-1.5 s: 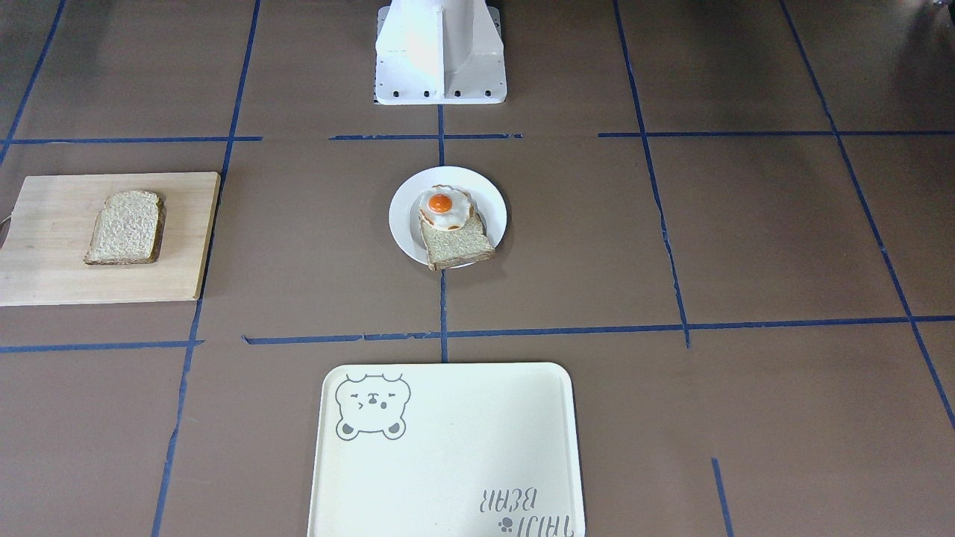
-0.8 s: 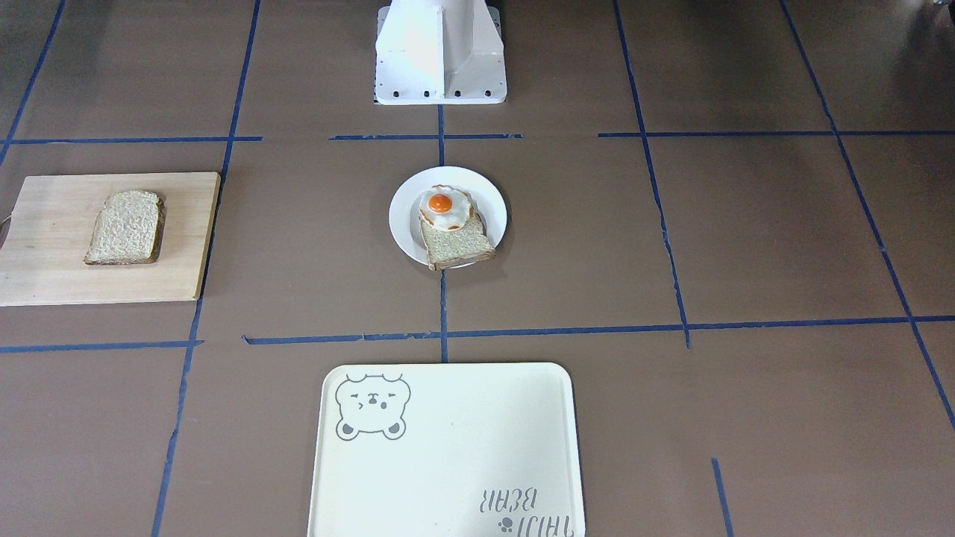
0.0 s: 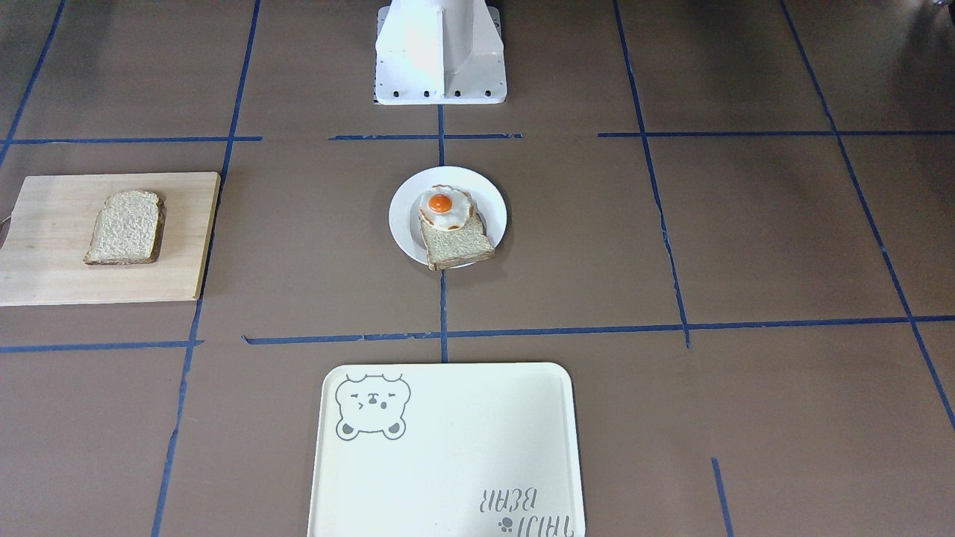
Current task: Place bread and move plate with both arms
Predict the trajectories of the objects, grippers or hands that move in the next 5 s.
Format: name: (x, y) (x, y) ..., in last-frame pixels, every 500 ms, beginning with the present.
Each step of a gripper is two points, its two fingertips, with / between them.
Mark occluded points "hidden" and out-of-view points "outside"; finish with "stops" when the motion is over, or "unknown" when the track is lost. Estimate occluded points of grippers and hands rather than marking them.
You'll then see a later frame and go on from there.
plain bread slice: (127, 228) (127, 228) (127, 228) (127, 228) (127, 228) (127, 228) (127, 228) (132, 228) (140, 227) (203, 219) (294, 207)
robot's right gripper: outside outside (39, 217)/outside (101, 223)/(60, 230) (110, 227)/(71, 232) (115, 227)/(80, 233) (120, 227)/(91, 233) (116, 230)/(104, 232) (113, 227)/(113, 227) (139, 211)/(139, 211) (222, 200)/(221, 200)

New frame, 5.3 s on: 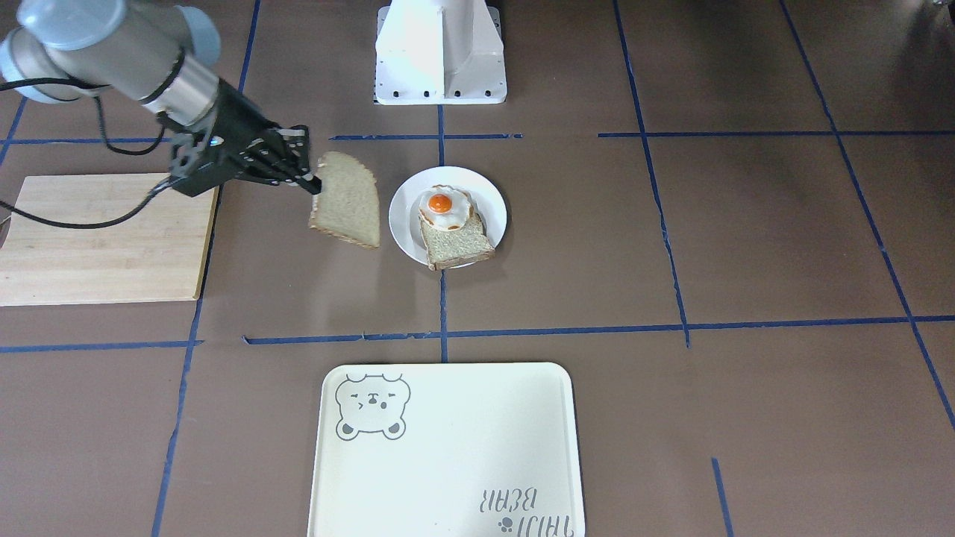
plain bread slice: (346, 200) (415, 206) (460, 210) (457, 210) (454, 210) stops
robot's left gripper: outside outside outside outside outside outside outside (924, 228)/(866, 211) (752, 215)/(707, 202) (639, 199)/(602, 189) (543, 193)/(513, 186)
robot's right gripper: (318, 189)/(318, 189) (429, 185)/(428, 185) (444, 197)/(443, 197) (437, 199)/(436, 200) (426, 208)/(425, 209) (424, 215)/(410, 222) (355, 246)/(301, 260) (189, 257)/(122, 278) outside outside outside

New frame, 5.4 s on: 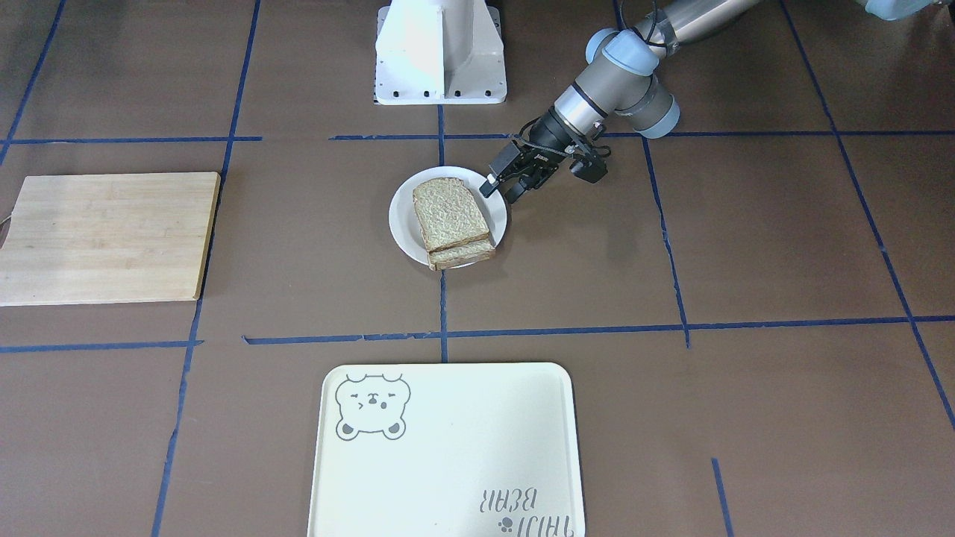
plain bread slice: (449, 213) (448, 214) (447, 216) (443, 232) (435, 264) (428, 297) (441, 397) (448, 463) (445, 457) stops
round white plate: (448, 216) (446, 217) (444, 218) (440, 233) (433, 263) (427, 294) (445, 386) (456, 448) (455, 444) stops
bread slice with egg topping: (455, 237) (454, 238) (453, 240) (449, 257) (444, 292) (439, 326) (459, 424) (472, 489) (470, 482) stops
robot's left gripper: (507, 200)/(482, 194) (490, 203)/(479, 200) (489, 204)/(481, 203) (485, 203)/(484, 202) (482, 195)/(481, 195) (475, 267)/(474, 266) (488, 385)/(487, 385) (493, 412)/(492, 412) (484, 402)/(482, 404) (527, 390)/(502, 402) (636, 381)/(602, 389)

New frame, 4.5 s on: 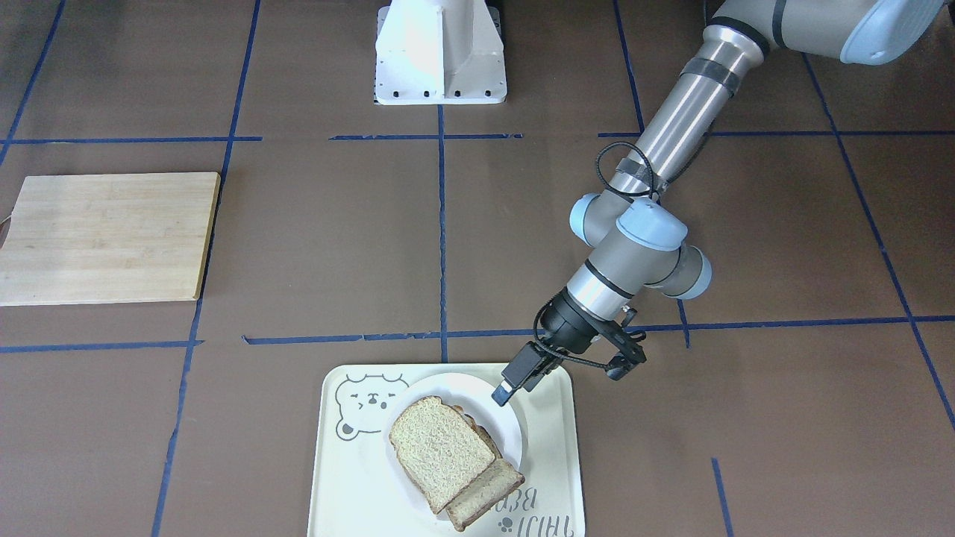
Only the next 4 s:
robot's left gripper: (519, 391)/(495, 402) (621, 381)/(588, 391) (813, 375)/(769, 369) outside/(922, 331) outside outside outside stops

